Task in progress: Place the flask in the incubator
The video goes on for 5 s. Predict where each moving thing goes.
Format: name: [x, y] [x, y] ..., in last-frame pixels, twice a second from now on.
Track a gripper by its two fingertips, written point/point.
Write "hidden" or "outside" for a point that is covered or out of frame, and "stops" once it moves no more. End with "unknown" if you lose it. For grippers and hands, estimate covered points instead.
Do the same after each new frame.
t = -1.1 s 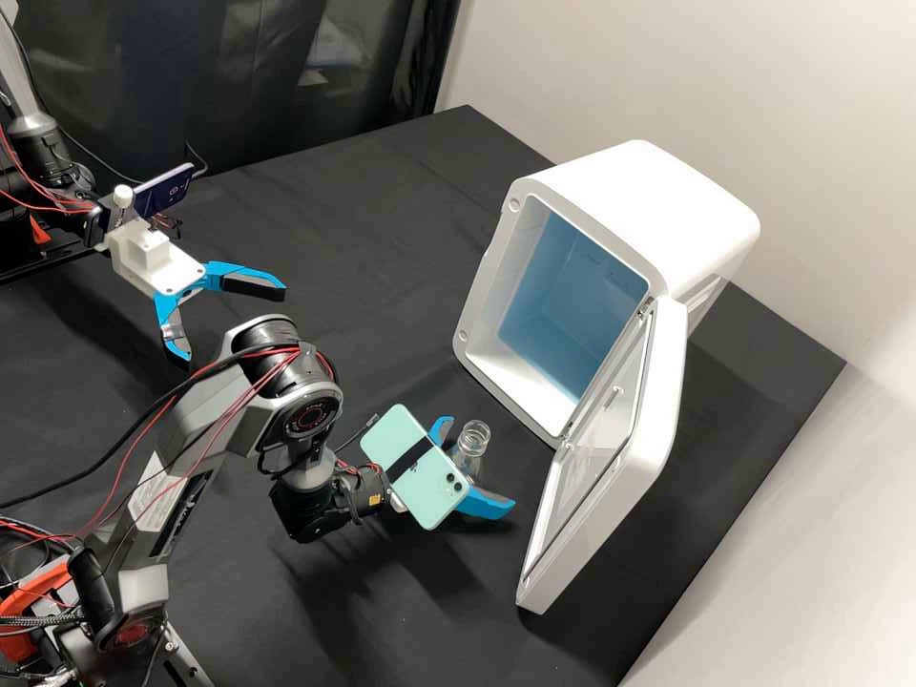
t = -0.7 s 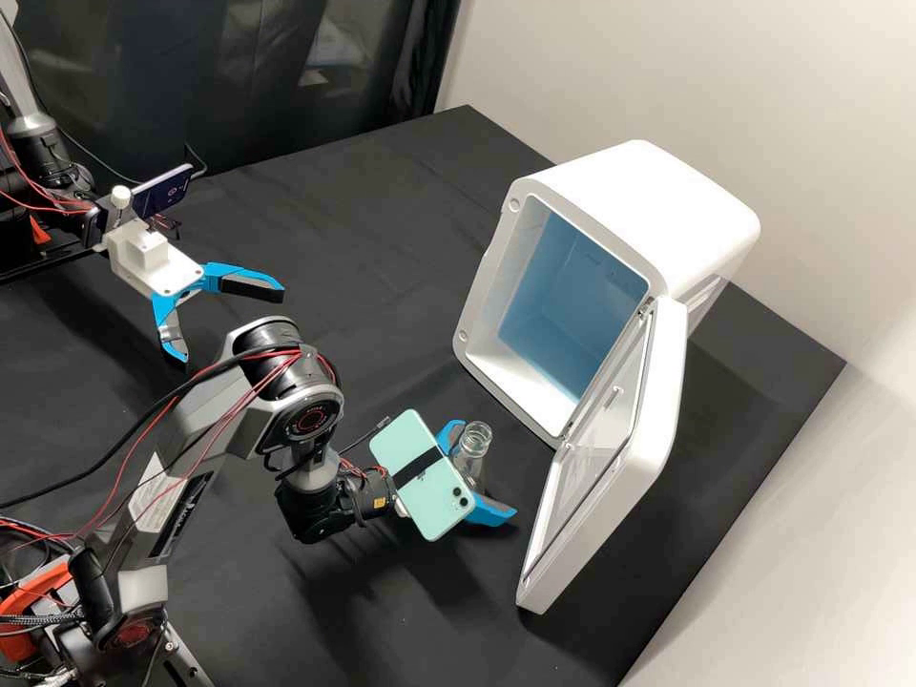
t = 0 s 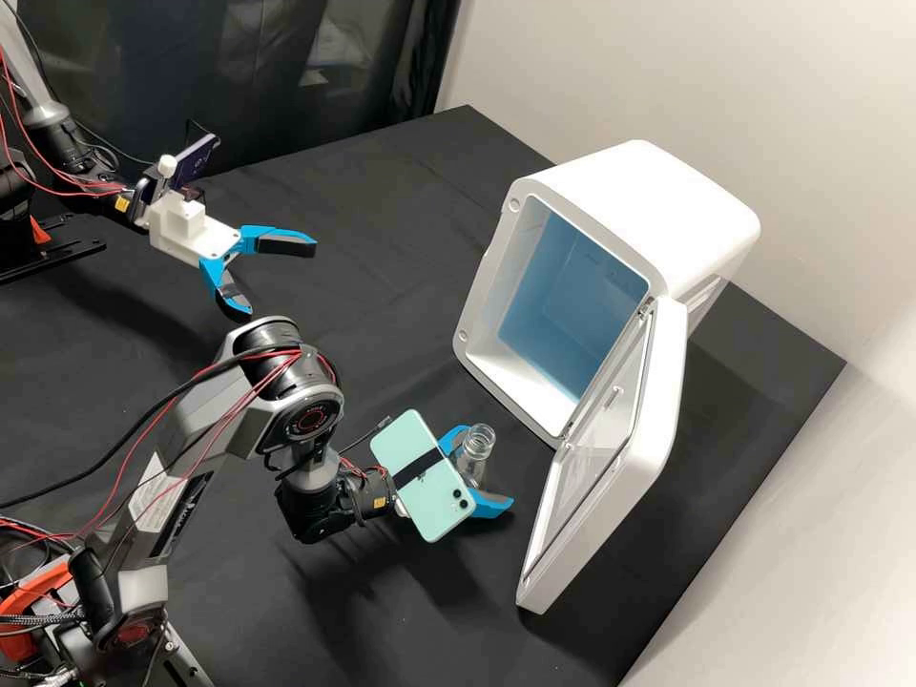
clear glass flask: [471, 462] [472, 464] [486, 440] [487, 399] [488, 356] [503, 336] [527, 330] [542, 322] [548, 313] [550, 304] [541, 306]
robot's left gripper: [241, 311]/[306, 246] [228, 317]/[300, 252] [215, 324]/[294, 259] [216, 324]/[295, 259] [230, 315]/[301, 250] [230, 315]/[301, 250] [231, 315]/[302, 250] [231, 319]/[302, 254] [230, 323]/[302, 257] [231, 326]/[302, 261] [225, 329]/[299, 264]
robot's right gripper: [483, 495] [483, 495] [506, 453] [490, 410] [506, 361] [529, 378] [558, 356] [565, 349] [569, 337] [569, 331] [547, 351]

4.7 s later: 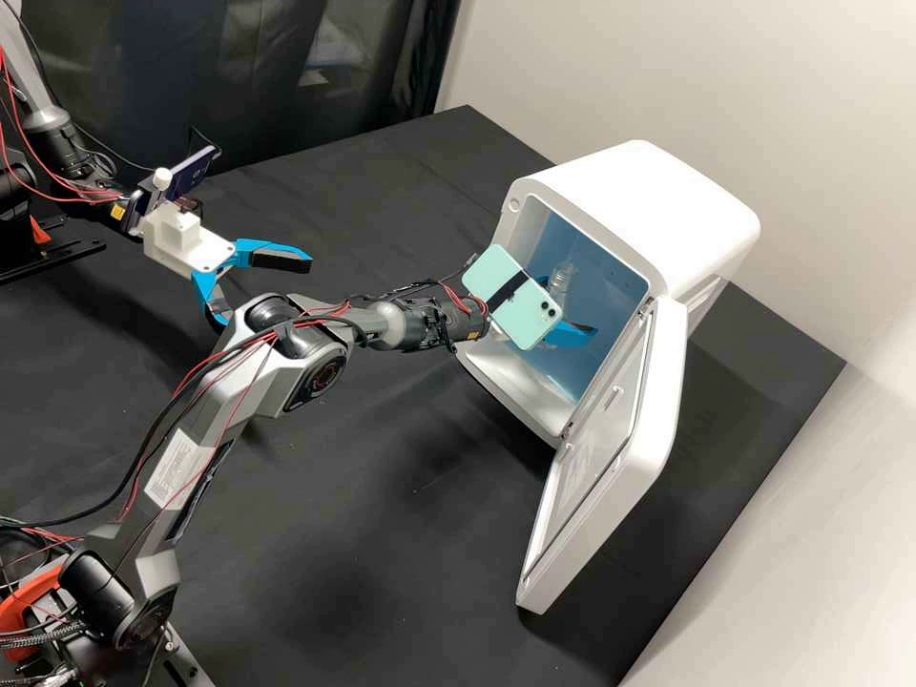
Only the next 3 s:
clear glass flask: [551, 301] [533, 311] [539, 329] [546, 347] [550, 358] stops
robot's right gripper: [569, 331] [547, 350] [555, 388] [568, 387] [564, 386] [562, 390] [553, 395]

